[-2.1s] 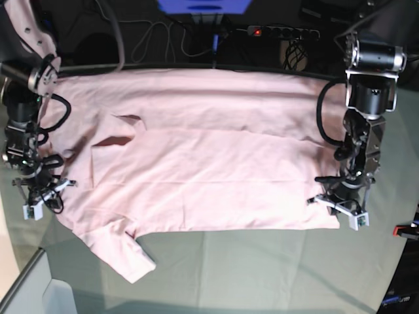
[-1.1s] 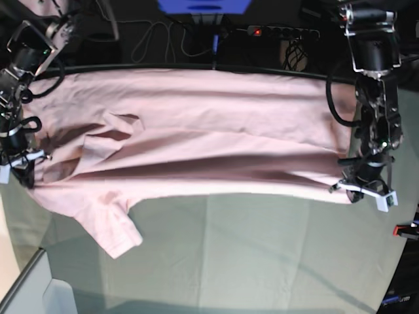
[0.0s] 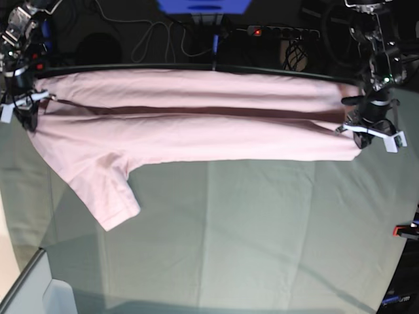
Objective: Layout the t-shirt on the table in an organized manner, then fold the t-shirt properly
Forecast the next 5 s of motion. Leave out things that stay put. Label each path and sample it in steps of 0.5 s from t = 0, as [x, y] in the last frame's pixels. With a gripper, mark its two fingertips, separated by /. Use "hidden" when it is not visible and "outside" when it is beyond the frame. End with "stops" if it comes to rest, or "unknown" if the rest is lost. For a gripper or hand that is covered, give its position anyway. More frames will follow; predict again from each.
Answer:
robot's left gripper: [361, 145]/[360, 145] [354, 131]/[349, 133] [377, 126]/[368, 136] [363, 169]/[352, 178] [353, 163]/[342, 172] [346, 157]/[344, 160] [352, 169]/[351, 170] [350, 166]/[349, 166] [351, 166]/[350, 166] [352, 166]/[351, 166] [362, 191]/[361, 192]
robot's right gripper: [32, 128]/[31, 127] [36, 116]/[31, 115] [30, 123]/[15, 119] [28, 132]/[13, 128] [28, 131]/[13, 128] [28, 131]/[13, 127] [28, 131]/[13, 128] [43, 170]/[23, 169] [66, 155]/[47, 156] [58, 149]/[54, 149] [47, 189]/[46, 189]

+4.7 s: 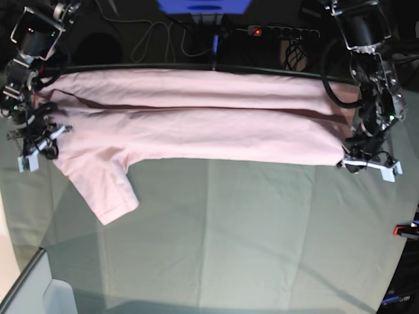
pink t-shirt: [181, 124] [186, 132] [192, 140] [193, 139] [185, 124] [184, 119] stops
robot's left gripper: [352, 168]/[351, 168] [363, 209]/[363, 209] [367, 233]/[366, 234] [360, 204]/[359, 204] [357, 162]/[357, 162] [357, 139]/[356, 140] [353, 124]/[353, 124] [362, 116]/[344, 132] [364, 118]/[344, 136] [358, 122]/[337, 138] [356, 123]/[335, 140]
robot's right gripper: [56, 155]/[55, 155] [43, 216]/[42, 216] [38, 231]/[37, 231] [49, 173]/[47, 173] [41, 141]/[40, 141] [29, 127]/[28, 127] [37, 115]/[35, 115] [19, 120]/[5, 116] [62, 176]/[46, 176] [83, 173]/[68, 173] [69, 166]/[68, 166]

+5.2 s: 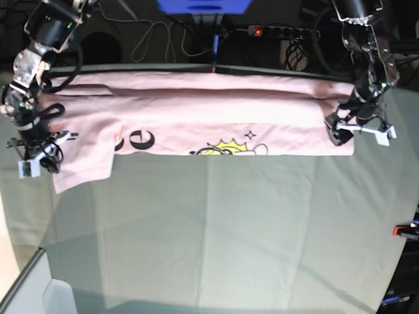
pink t-shirt: [183, 118] [186, 116] [187, 115] [187, 115] [187, 115] [187, 115] [177, 117] [144, 116] [139, 116] [135, 115] [135, 115]
robot's left gripper: [355, 123]/[335, 140] [355, 126]/[334, 143] [355, 126]/[334, 142] [354, 125]/[334, 142] [351, 119]/[328, 132] [338, 122]/[335, 124] [309, 143]/[306, 144] [196, 128]/[193, 127] [171, 134]/[167, 133] [162, 136]/[158, 135] [165, 136]/[143, 127]
robot's right gripper: [57, 168]/[56, 168] [38, 123]/[37, 123] [39, 106]/[38, 106] [51, 104]/[35, 101] stops

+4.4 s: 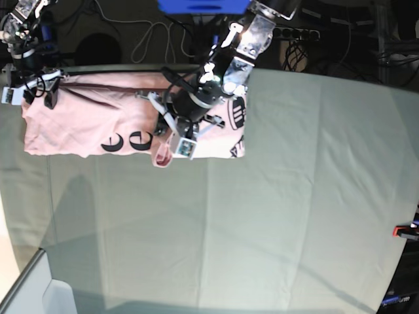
pink t-shirt: [135, 115] [135, 115] [135, 115] [135, 115] [135, 115] [135, 115] [135, 115] [136, 115] [137, 115] [140, 116] [155, 117]
robot's left gripper: [162, 132]/[158, 131] [167, 134]/[146, 126] [199, 148]/[199, 148] [142, 107]/[142, 107] [184, 138]/[184, 138] [153, 107]/[152, 107] [135, 115]/[135, 114] [225, 153]/[225, 153] [329, 164]/[329, 164] [330, 164]/[330, 164] [360, 157]/[360, 157]
robot's right gripper: [52, 104]/[36, 101] [52, 104]/[36, 101] [52, 104]/[36, 101] [52, 107]/[35, 104] [32, 119]/[17, 113] [37, 127]/[21, 122] [39, 121]/[24, 116] [50, 120]/[34, 116] [50, 120]/[46, 120] [40, 132]/[38, 132] [91, 137]/[88, 138]

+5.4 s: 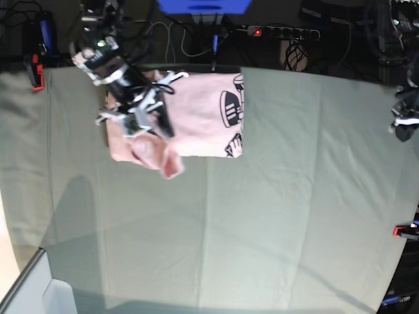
pink t-shirt: [174, 118] [183, 118] [188, 116] [191, 116] [186, 115] [183, 116] stops
robot's left gripper: [401, 138]/[401, 138] [407, 128]/[407, 128] [406, 129]/[406, 129] [406, 129]/[406, 129] [393, 136]/[393, 136] stops
robot's right gripper: [170, 132]/[166, 134] [213, 129]/[210, 131] [232, 125]/[229, 127] [243, 121]/[222, 138] [176, 114]/[153, 125] [142, 117]/[119, 126] [187, 113]/[162, 126] [243, 76]/[224, 95] [227, 81]/[207, 100] [226, 83]/[207, 101] [213, 92]/[211, 93]

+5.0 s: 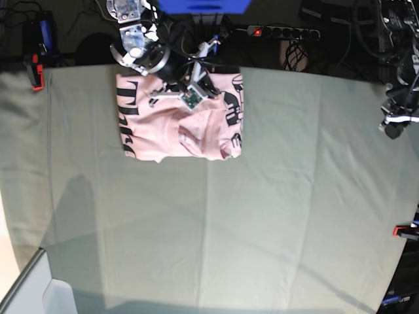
robot's right gripper: [213, 92]/[211, 93] [230, 96]/[229, 97] [248, 92]/[247, 93] [234, 108]/[233, 109] [237, 94]/[217, 114] [233, 97]/[219, 109] [232, 105]/[229, 108] [237, 109]/[235, 111] [251, 105]/[249, 108] [251, 104]/[249, 107] [257, 102]/[242, 119]

